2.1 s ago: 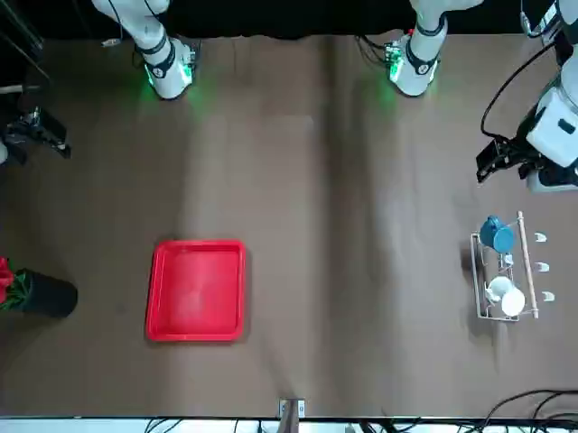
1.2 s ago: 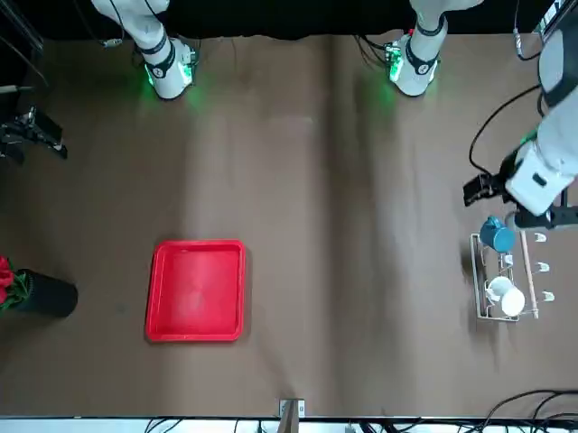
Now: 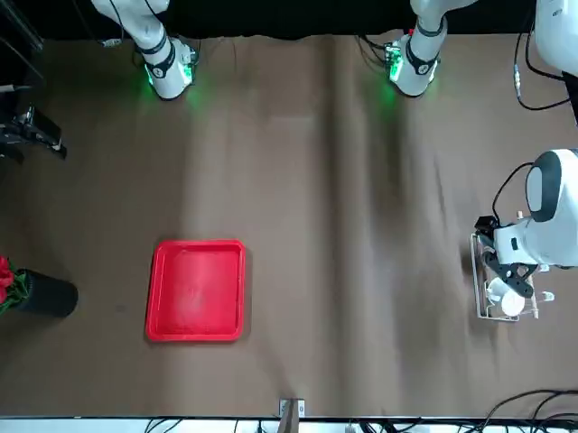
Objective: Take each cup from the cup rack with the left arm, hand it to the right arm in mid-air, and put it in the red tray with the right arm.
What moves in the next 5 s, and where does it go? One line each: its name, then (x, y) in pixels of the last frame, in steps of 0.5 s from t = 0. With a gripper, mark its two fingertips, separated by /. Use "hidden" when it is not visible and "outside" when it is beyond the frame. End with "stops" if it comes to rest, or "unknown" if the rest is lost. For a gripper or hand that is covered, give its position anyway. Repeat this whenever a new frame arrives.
left gripper: (65, 157)/(23, 162) (65, 157)/(23, 163) (64, 157)/(21, 163) (64, 158)/(21, 163) (65, 158)/(23, 163) (66, 158)/(23, 163) (67, 157)/(24, 163) (67, 157)/(24, 163) (67, 157)/(24, 163) (67, 157)/(24, 163) (76, 161)/(34, 170)
right gripper: (480, 235)/(506, 240) (483, 236)/(507, 242) (485, 235)/(507, 241) (486, 233)/(506, 240) (486, 232)/(505, 240) (486, 232)/(504, 239) (487, 231)/(503, 238) (488, 231)/(502, 238) (491, 232)/(498, 236) stops

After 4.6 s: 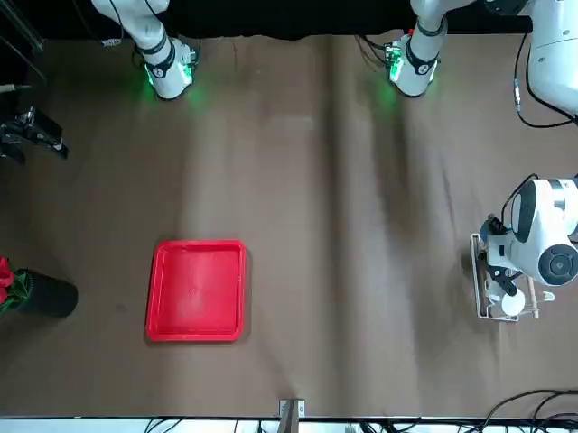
blue cup: (497, 235) (499, 233) hidden hidden hidden (383, 210) (345, 196) (307, 190) (267, 201) (244, 210) (239, 211)
left gripper: (67, 157)/(24, 163) (79, 162)/(37, 172) (75, 168)/(33, 176) (68, 169)/(27, 176) (67, 166)/(30, 175) (67, 165)/(38, 175) (81, 167)/(61, 177) (102, 181)/(94, 189) (136, 192)/(135, 201) (165, 198)/(165, 212) (185, 213)/(184, 228)
right gripper: (491, 232)/(497, 235) (494, 229)/(499, 233) (497, 225)/(503, 228) (478, 220)/(483, 224) (430, 213)/(435, 217) (377, 200)/(380, 206) (341, 188)/(343, 194) (304, 183)/(305, 189) (267, 193)/(268, 199) (245, 201)/(247, 209) (240, 202)/(242, 209)

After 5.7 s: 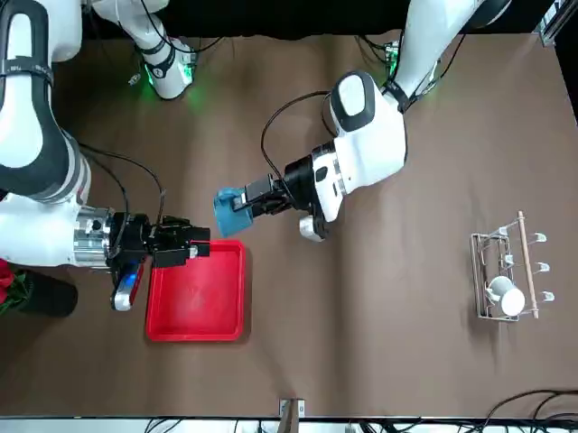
blue cup: (232, 212) (232, 211) (230, 213) (224, 219) (184, 246) (176, 274) (171, 280) (171, 286) stops
left gripper: (210, 234)/(210, 250) (228, 220)/(230, 235) (229, 226)/(232, 233) (223, 234)/(225, 239) (183, 258)/(186, 264) (172, 281)/(176, 290) (166, 273)/(170, 294) (165, 277)/(169, 299) (163, 281)/(167, 305) (163, 279)/(168, 305) (153, 287)/(159, 308)
right gripper: (233, 202)/(236, 209) (233, 201)/(236, 210) (232, 201)/(241, 218) (241, 215)/(260, 228) (289, 245)/(308, 253) (327, 237)/(350, 245) (378, 252)/(406, 261) (429, 265)/(460, 280) (467, 273)/(497, 291) (479, 279)/(503, 296) (489, 285)/(509, 301)

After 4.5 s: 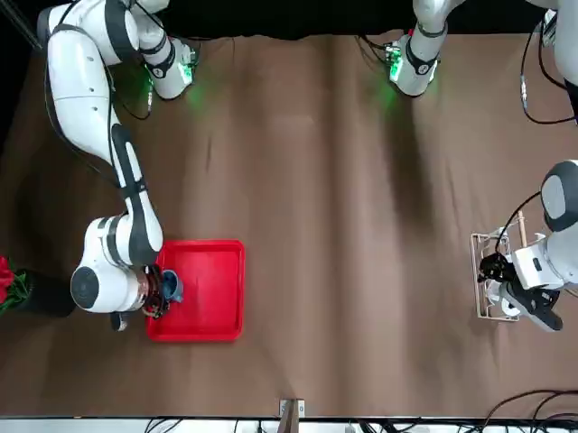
left gripper: (163, 279)/(169, 305) (153, 286)/(159, 308) (135, 280)/(138, 294) (103, 244)/(101, 250) (72, 210)/(69, 217) (70, 196)/(68, 203) (72, 192)/(70, 200) (71, 191)/(69, 200) (69, 191)/(67, 199) (67, 191)/(65, 199) (63, 190)/(61, 198)
right gripper: (479, 279)/(502, 296) (489, 285)/(509, 300) (495, 289)/(513, 303) (493, 290)/(512, 304) (494, 290)/(511, 304) (493, 289)/(511, 303) (492, 287)/(509, 302) (492, 286)/(508, 301) (491, 285)/(506, 299) (490, 285)/(503, 297) (492, 286)/(502, 296)

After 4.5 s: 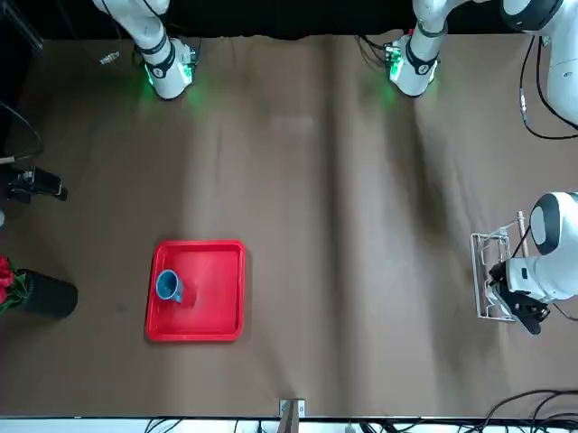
white cup: (506, 296) (506, 296) (506, 297) (508, 297) (513, 299) (520, 298) (498, 285) (421, 253) (356, 223) (317, 216) (280, 231)
left gripper: (67, 191)/(65, 199) (63, 190)/(61, 198) (59, 189)/(58, 197) (56, 187)/(54, 195) (53, 186)/(51, 194) (51, 185)/(49, 192) (51, 181)/(49, 189) (51, 181)/(47, 190) (56, 182)/(24, 193) (74, 179)/(50, 194) (92, 173)/(79, 193)
right gripper: (490, 285)/(503, 297) (492, 286)/(502, 296) (493, 288)/(501, 295) (495, 290)/(501, 296) (499, 292)/(506, 297) (505, 291)/(511, 297) (482, 279)/(488, 285) (410, 253)/(415, 256) (348, 225)/(351, 228) (311, 222)/(314, 226) (277, 241)/(280, 245)

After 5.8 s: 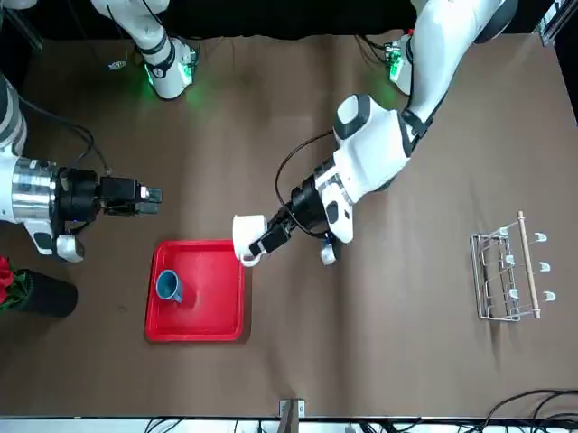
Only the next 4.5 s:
white cup: (250, 238) (242, 236) (241, 238) (241, 239) (240, 239) (241, 237) (239, 236) (228, 248) (209, 269) (189, 287)
left gripper: (162, 195)/(158, 208) (188, 214)/(184, 225) (209, 243)/(206, 248) (220, 238)/(217, 243) (230, 232)/(227, 237) (237, 227)/(234, 231) (236, 227)/(235, 231) (226, 240)/(225, 244) (211, 262)/(209, 266) (197, 277)/(195, 282)
right gripper: (250, 248)/(254, 253) (242, 246)/(245, 250) (241, 247)/(245, 252) (241, 248)/(245, 253) (240, 248)/(244, 253) (241, 248)/(245, 253) (241, 249)/(248, 255) (249, 258)/(255, 264) (278, 275)/(284, 281) (322, 276)/(328, 282)

